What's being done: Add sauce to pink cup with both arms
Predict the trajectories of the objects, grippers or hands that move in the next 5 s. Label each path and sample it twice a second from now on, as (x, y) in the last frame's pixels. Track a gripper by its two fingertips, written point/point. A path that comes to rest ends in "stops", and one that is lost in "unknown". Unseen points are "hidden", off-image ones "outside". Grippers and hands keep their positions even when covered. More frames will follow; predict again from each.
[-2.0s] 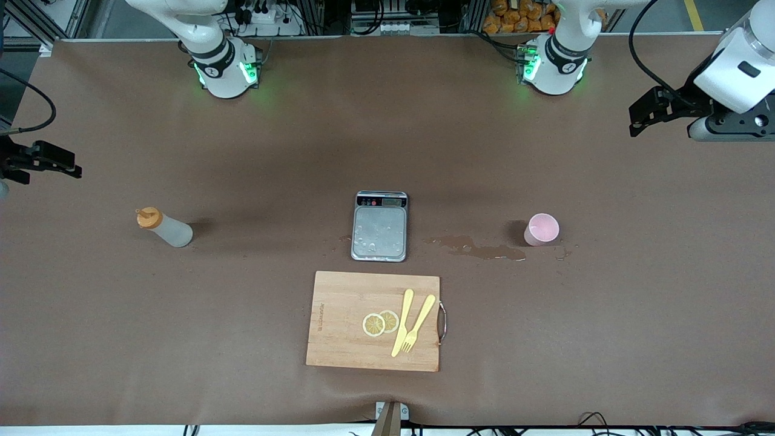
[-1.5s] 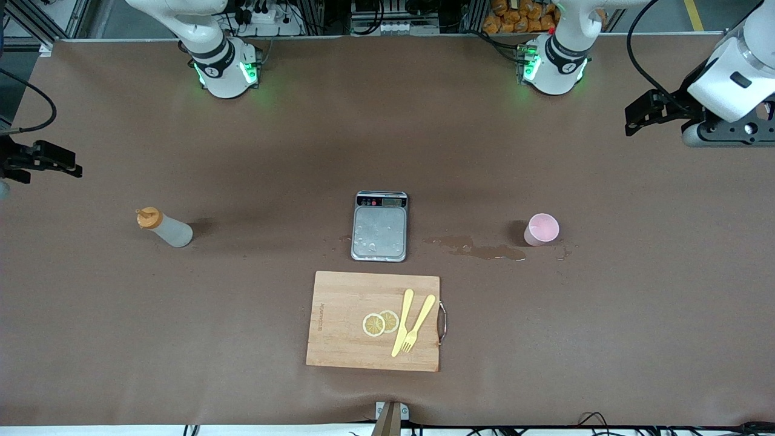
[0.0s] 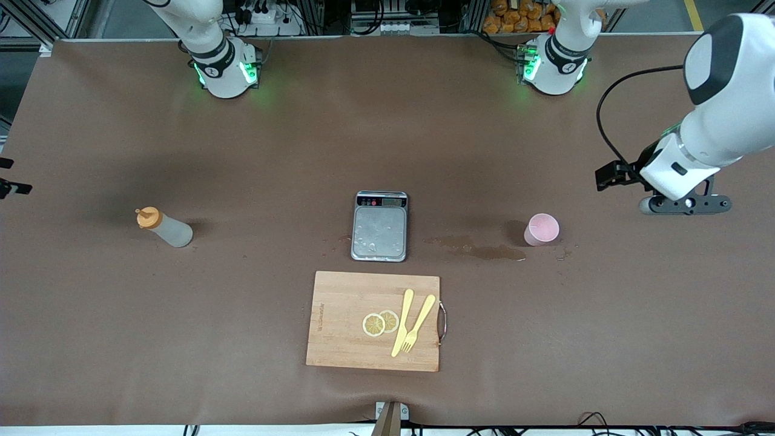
sauce bottle with orange cap: (167, 228) (167, 228) (167, 228) (167, 228) (167, 228) (167, 228) (166, 230) (167, 238) (168, 245) (171, 248) (182, 248)
pink cup: (541, 229) (541, 229) (541, 229) (541, 229) (541, 229) (541, 229) (541, 229) (541, 229) (540, 230) (535, 225) (498, 219)
robot's left gripper: (600, 187)/(643, 187) (585, 217)/(624, 217) (565, 231)/(601, 230) (552, 225)/(585, 224) (549, 225)/(582, 224) (545, 225)/(576, 224) (538, 227)/(569, 226) (544, 230)/(558, 230) (549, 232)/(551, 232) (546, 226)/(548, 226) (510, 218)/(511, 218)
robot's right gripper: (11, 164)/(28, 188) (66, 179)/(73, 209) (112, 198)/(110, 229) (138, 210)/(133, 241) (151, 213)/(148, 244) (171, 216)/(170, 246) (174, 223)/(174, 240) (175, 231)/(176, 245) (176, 237)/(178, 251) (178, 241)/(180, 255) (185, 241)/(189, 256)

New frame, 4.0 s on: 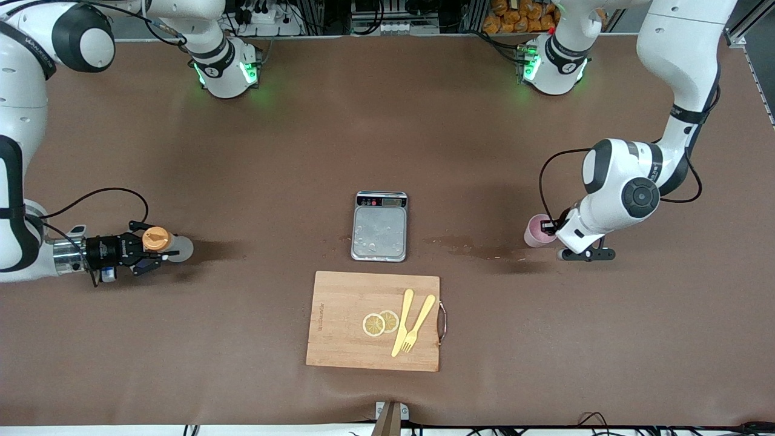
sauce bottle with orange cap: (168, 245) (171, 247) (182, 248) (197, 247) (212, 247) (226, 248) (244, 247) (264, 244) (293, 233) (310, 221) (315, 216)
pink cup: (540, 230) (535, 225) (499, 219) (442, 215) (407, 217) (383, 222) (375, 224) stops
robot's left gripper: (550, 232)/(551, 232) (546, 227)/(548, 227) (511, 218)/(513, 218) (452, 212)/(453, 212) (404, 212)/(405, 212) (389, 218)/(390, 218) (380, 224)/(391, 218) (377, 231)/(404, 214) (430, 221)/(461, 201) (487, 214)/(524, 200) (573, 200)/(614, 196)
robot's right gripper: (176, 237)/(177, 251) (178, 241)/(180, 255) (185, 241)/(188, 256) (195, 241)/(199, 256) (206, 240)/(209, 256) (221, 238)/(224, 253) (233, 240)/(233, 255) (250, 234)/(249, 250) (273, 222)/(272, 238) (286, 210)/(284, 225) (284, 205)/(282, 220)

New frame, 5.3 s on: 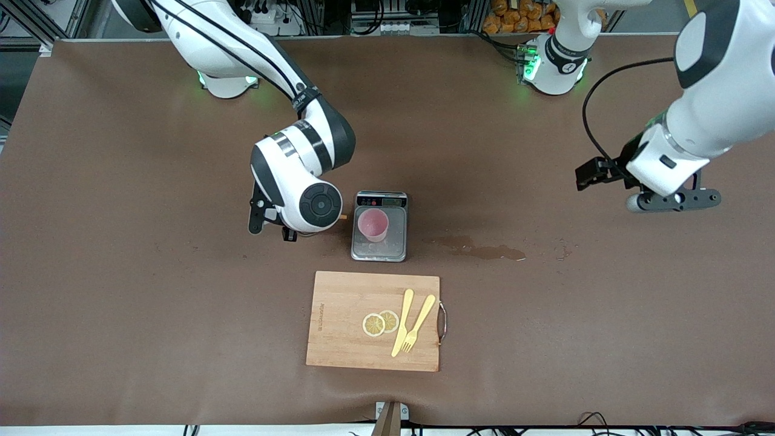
sauce bottle with orange cap: (316, 214) (315, 217) (315, 221) (313, 226) (303, 230) (273, 233) (206, 226) (157, 217) (141, 210) (147, 213) (155, 218)
robot's left gripper: (580, 187)/(624, 185) (584, 170)/(631, 175) (612, 168)/(660, 170) (615, 154)/(665, 157) (616, 155)/(666, 157) (612, 157)/(662, 161) (611, 161)/(659, 157) (610, 164)/(657, 160) (603, 166)/(652, 163) stops
robot's right gripper: (286, 204)/(284, 219) (280, 209)/(278, 224) (285, 216)/(282, 231) (287, 216)/(285, 231) (287, 217)/(284, 232) (252, 221)/(249, 238) (209, 216)/(210, 233) (139, 202)/(144, 219) (144, 201)/(147, 215) (162, 206)/(165, 219) (155, 204)/(160, 229)

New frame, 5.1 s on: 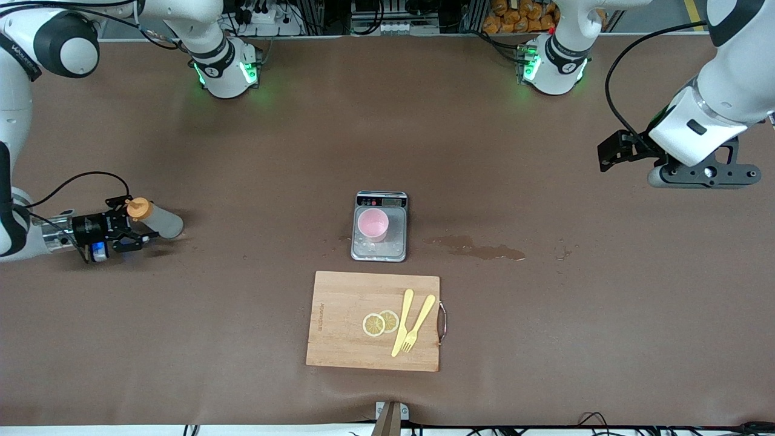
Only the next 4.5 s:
robot's right gripper: (152, 204)/(157, 231) (110, 212)/(112, 245) (59, 178)/(66, 212) (36, 121)/(51, 151) (95, 122)/(131, 146) (20, 140)/(59, 152) (17, 152)/(57, 166) stops

